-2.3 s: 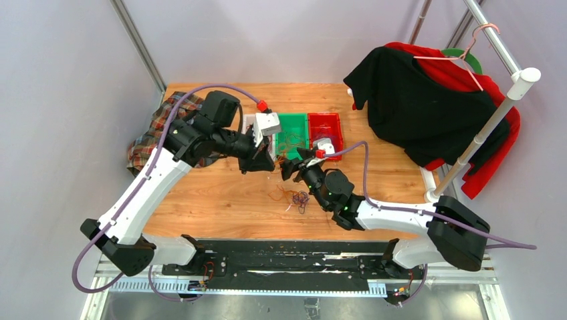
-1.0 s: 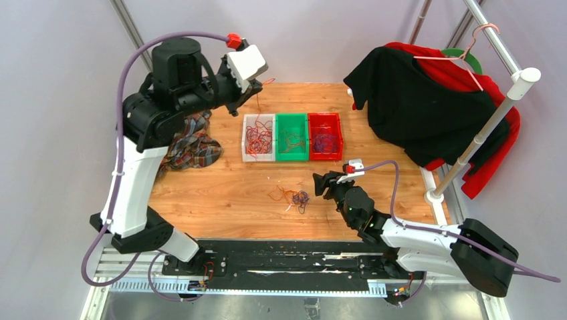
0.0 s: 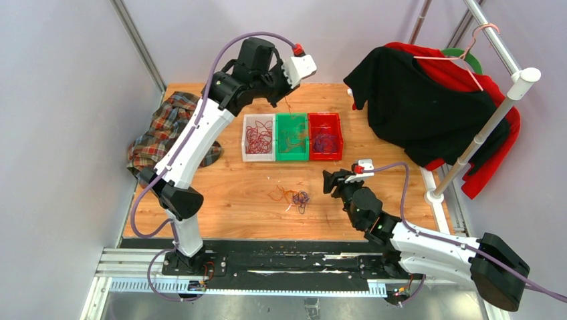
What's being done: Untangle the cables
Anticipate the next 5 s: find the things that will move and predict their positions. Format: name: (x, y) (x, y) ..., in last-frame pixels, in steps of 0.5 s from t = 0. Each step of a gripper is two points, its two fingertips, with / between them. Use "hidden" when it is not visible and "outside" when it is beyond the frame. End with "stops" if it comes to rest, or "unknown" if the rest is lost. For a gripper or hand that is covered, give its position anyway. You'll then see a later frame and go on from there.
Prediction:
orange cable: (293, 123) (287, 133) (293, 140) stops
orange cable: (283, 194) (283, 194) (283, 194) (283, 194) (283, 194) (283, 194) (283, 194) (283, 194) (292, 190) (295, 188) (296, 181)
purple cable: (300, 201) (300, 201) (300, 201) (300, 201) (300, 201) (300, 201) (300, 201) (300, 201) (301, 201) (302, 201) (300, 184)
robot's left gripper: (291, 91)/(291, 91) (292, 97)/(292, 97) (292, 108)/(292, 108) (292, 128)/(292, 128) (287, 131)/(292, 140) (283, 114)/(293, 135) (267, 179)/(274, 198) (271, 184)/(276, 197) (280, 170)/(280, 170) (283, 167)/(283, 167) (289, 168)/(289, 168)
robot's right gripper: (325, 170)/(340, 168) (325, 169)/(339, 167) (326, 169)/(340, 167) (328, 168)/(343, 167) (329, 169)/(344, 168) (331, 168)/(346, 167) (330, 169)/(345, 168) (328, 171)/(343, 170) (306, 171)/(324, 164) (282, 164)/(299, 153) (279, 166)/(294, 158)

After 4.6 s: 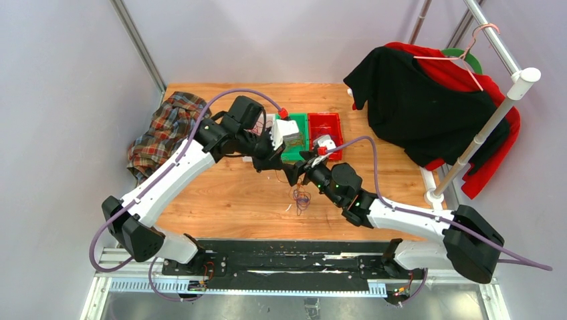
orange cable: (295, 187) (297, 180) (304, 175) (296, 162) (296, 160) (296, 144) (295, 140) stops
purple cable: (302, 201) (299, 181) (304, 166) (283, 183) (271, 202) stops
robot's left gripper: (283, 168)/(283, 168) (290, 168)/(290, 168) (292, 157)/(292, 157) (288, 136)/(288, 136) (287, 133)/(287, 133) (292, 124)/(292, 124) (288, 119)/(288, 119) (283, 117)/(293, 136) (272, 127)/(282, 151) (262, 183)/(268, 201) (266, 187)/(271, 198)
robot's right gripper: (280, 163)/(298, 153) (279, 166)/(294, 158) (293, 176)/(303, 171) (303, 183)/(313, 179) (314, 173)/(328, 169) (328, 171)/(343, 169) (331, 173)/(345, 171) (331, 172)/(344, 170) (331, 171)/(344, 169) (327, 173)/(341, 170) (327, 173)/(339, 170)

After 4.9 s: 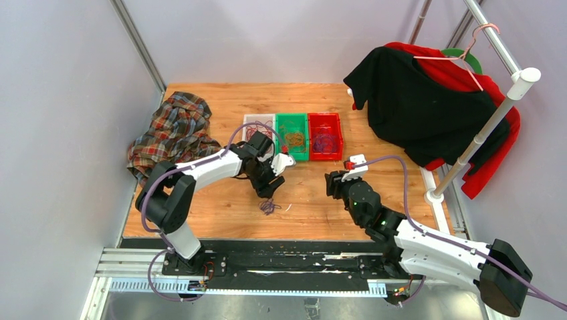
purple cable: (268, 206) (275, 207) (286, 184) (282, 185) (278, 183) (280, 184) (282, 186) (293, 179) (296, 174) (291, 171) (287, 168)
robot's left gripper: (267, 186)/(272, 197) (272, 198)/(272, 198) (282, 174)/(282, 174) (282, 174)/(282, 174) (276, 172)/(276, 172) (281, 172)/(281, 172) (287, 170)/(287, 170) (295, 159)/(295, 159) (291, 155)/(291, 155) (286, 152)/(286, 152) (290, 156)/(290, 156)
robot's right gripper: (326, 173)/(339, 170) (327, 173)/(338, 171) (301, 173)/(317, 166) (282, 172)/(296, 164) (276, 170)/(286, 164) (288, 173)/(298, 166) (281, 175)/(292, 169) (278, 173)/(289, 167) (293, 175)/(306, 170) (293, 175)/(307, 167) (278, 162)/(290, 155)

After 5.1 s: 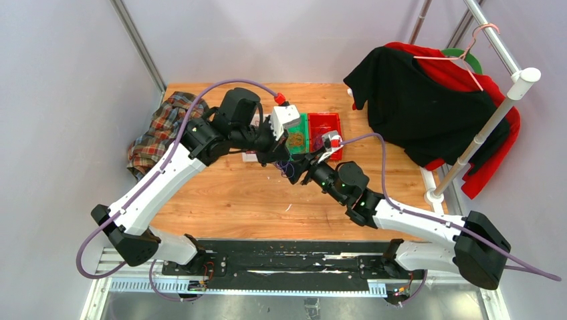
purple cable: (286, 168) (297, 171) (310, 174) (317, 160) (321, 141) stops
robot's left gripper: (290, 157)/(290, 157) (291, 149)/(291, 149) (289, 132)/(289, 132) (300, 110)/(300, 110) (318, 104)/(318, 104) (325, 107)/(325, 107) (328, 111)/(328, 111) (315, 118)/(327, 136) (228, 101)/(250, 113) (195, 165)/(217, 166) (193, 158)/(215, 157)
robot's right gripper: (279, 161)/(290, 155) (294, 164)/(299, 163) (315, 179)/(328, 178) (334, 173)/(353, 171) (338, 160)/(359, 158) (345, 161)/(367, 160) (347, 163)/(369, 162) (344, 166)/(367, 165) (373, 163)/(396, 168) (396, 163)/(417, 172) (388, 162)/(409, 167)

